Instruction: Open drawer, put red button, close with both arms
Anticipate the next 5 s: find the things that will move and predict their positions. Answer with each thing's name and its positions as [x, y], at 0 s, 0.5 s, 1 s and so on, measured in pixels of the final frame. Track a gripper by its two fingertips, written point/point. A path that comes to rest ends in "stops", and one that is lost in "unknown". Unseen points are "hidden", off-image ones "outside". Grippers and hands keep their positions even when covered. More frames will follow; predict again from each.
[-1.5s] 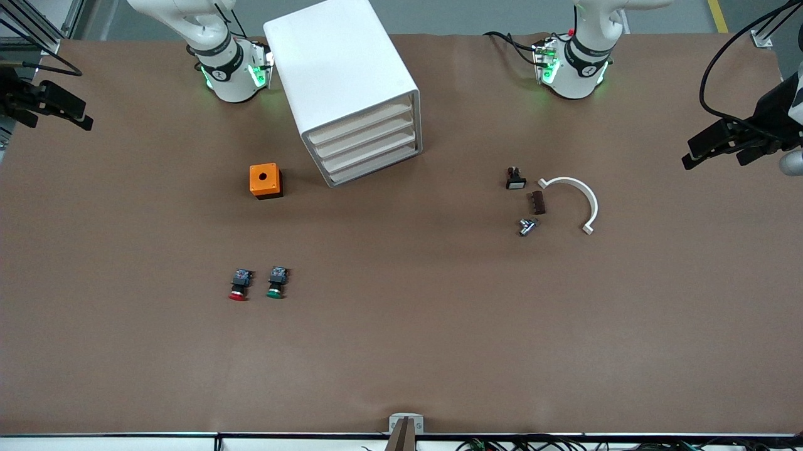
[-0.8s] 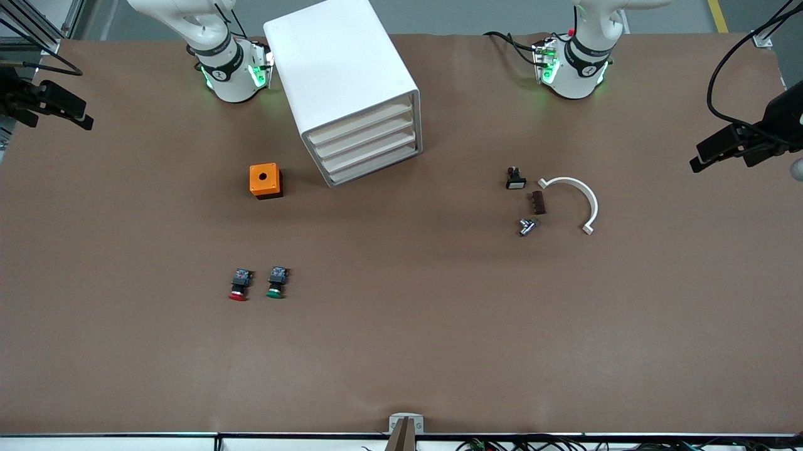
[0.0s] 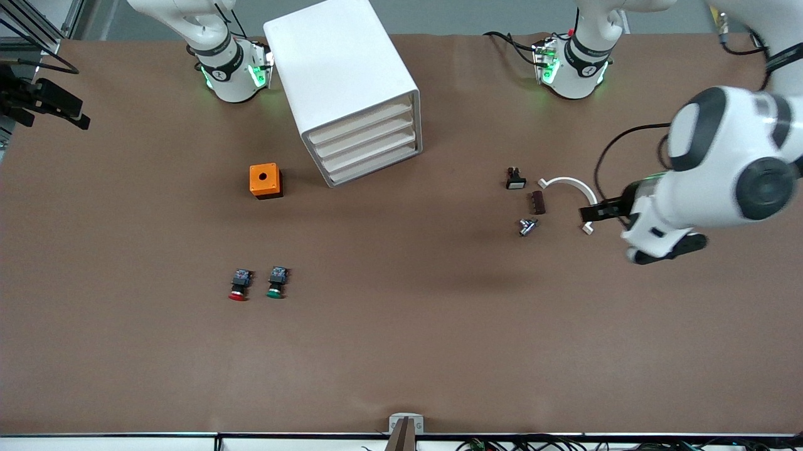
red push button: [240, 284] [240, 284] [240, 284] [240, 284] [240, 284] [240, 284] [237, 283] [244, 266] [283, 225] [367, 179] [383, 160]
white cabinet drawer: [353, 111] [353, 111] [353, 111] [353, 111] [353, 111] [353, 111] [353, 111] [356, 118] [364, 134] [369, 144] [369, 144]
robot's left gripper: [583, 212]/[624, 201] [496, 208]/[526, 181] [447, 201]/[460, 165] [414, 182]/[416, 151] [393, 156]/[393, 139] [382, 138]/[382, 125] [380, 126]/[380, 121] [381, 126]/[380, 123] [394, 154]/[394, 150] [403, 173]/[402, 161] [411, 201]/[420, 171]
robot's right gripper: [34, 122]/[86, 124] [69, 172]/[116, 175] [106, 227]/[147, 231] [195, 270]/[229, 276] [222, 283]/[253, 290] [223, 281]/[253, 288] [235, 279]/[248, 283] [231, 262]/[245, 267] [284, 213]/[298, 222] [371, 169]/[381, 180] [386, 150]/[395, 161]

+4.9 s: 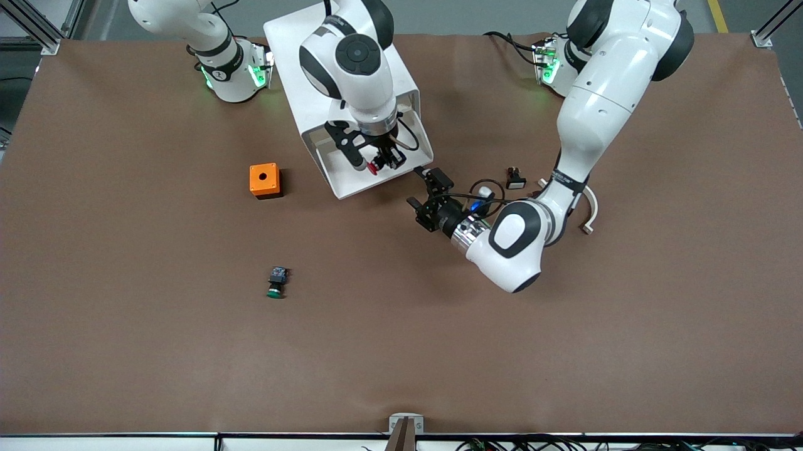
red push button: [383, 160] [384, 159] [385, 158] [385, 158] hidden hidden hidden hidden hidden [368, 128] [368, 128]
white cabinet drawer: [369, 144] [369, 144] [369, 144] [369, 144] [369, 144] [363, 132] [356, 119] [353, 111] stops
robot's left gripper: [408, 196]/[415, 168] [431, 217]/[450, 187] [442, 252]/[466, 225] [414, 244]/[446, 224] [386, 216]/[419, 201] [368, 190]/[400, 177] [356, 167]/[387, 154] [352, 156]/[381, 140] [360, 175]/[389, 157] [423, 245]/[453, 221] [522, 243]/[557, 219]
robot's right gripper: [385, 152]/[394, 164] [385, 143]/[399, 163] [360, 164]/[384, 189] [251, 212]/[287, 226] [133, 206]/[177, 208] [82, 190]/[128, 190] [70, 186]/[117, 186] [60, 185]/[108, 187] [39, 179]/[88, 182] [35, 164]/[86, 166] [20, 131]/[73, 134]

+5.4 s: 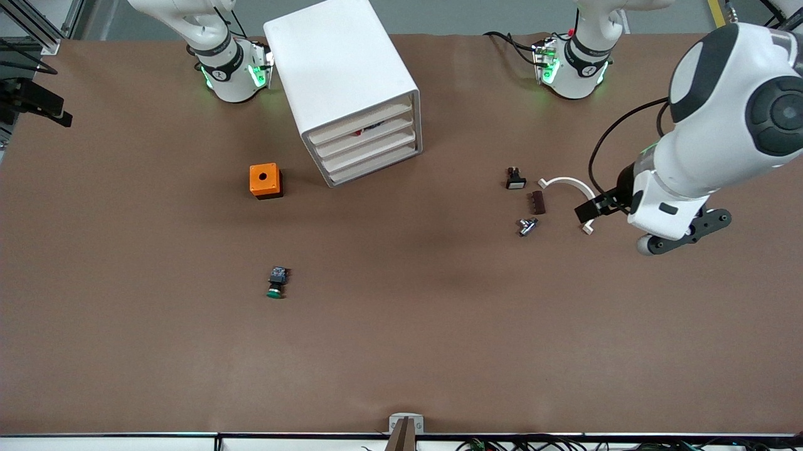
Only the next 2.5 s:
robot's left gripper: [584, 215]/[627, 197] [632, 180]/[681, 171] [652, 155]/[700, 149] [687, 137]/[740, 131] [701, 143]/[754, 136] [695, 146]/[747, 139]

